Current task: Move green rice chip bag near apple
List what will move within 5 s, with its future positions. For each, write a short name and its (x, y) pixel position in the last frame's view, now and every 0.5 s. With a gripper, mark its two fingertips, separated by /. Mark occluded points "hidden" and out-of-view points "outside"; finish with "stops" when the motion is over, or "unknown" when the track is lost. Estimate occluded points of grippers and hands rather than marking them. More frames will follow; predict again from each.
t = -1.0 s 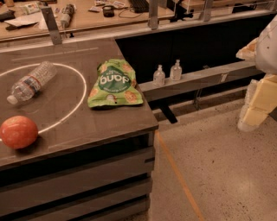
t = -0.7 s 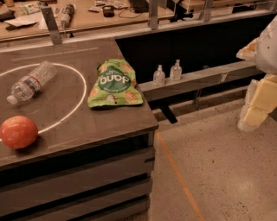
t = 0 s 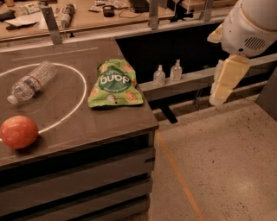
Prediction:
green rice chip bag: (115, 84) (115, 84) (115, 84) (115, 84) (115, 84) (115, 84) (115, 84) (116, 83) (122, 81) (124, 81) (126, 82)
robot gripper with yellow fingers: (215, 103)/(208, 39) (189, 92)/(190, 37) (167, 89)/(174, 39) (148, 89)/(159, 42) (128, 90)/(143, 45) (120, 100)/(135, 56) (116, 108)/(129, 68) (119, 101)/(126, 80) (126, 91)/(129, 79) (129, 89)/(132, 76) (130, 89)/(134, 75)

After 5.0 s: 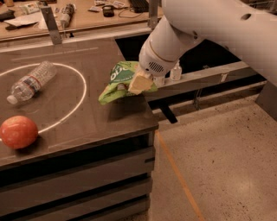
green rice chip bag: (126, 82) (116, 81) (105, 80) (94, 81) (83, 87) (74, 93) (69, 99) (65, 105) (63, 108) stops
robot gripper with yellow fingers: (130, 89)/(134, 75) (121, 90)/(124, 73) (112, 90)/(115, 72) (103, 93)/(104, 73) (93, 99)/(93, 78) (85, 106)/(84, 84) (81, 112)/(80, 91) (76, 118)/(77, 97) (75, 120)/(75, 101) (76, 123)/(75, 97) (81, 131)/(77, 86)

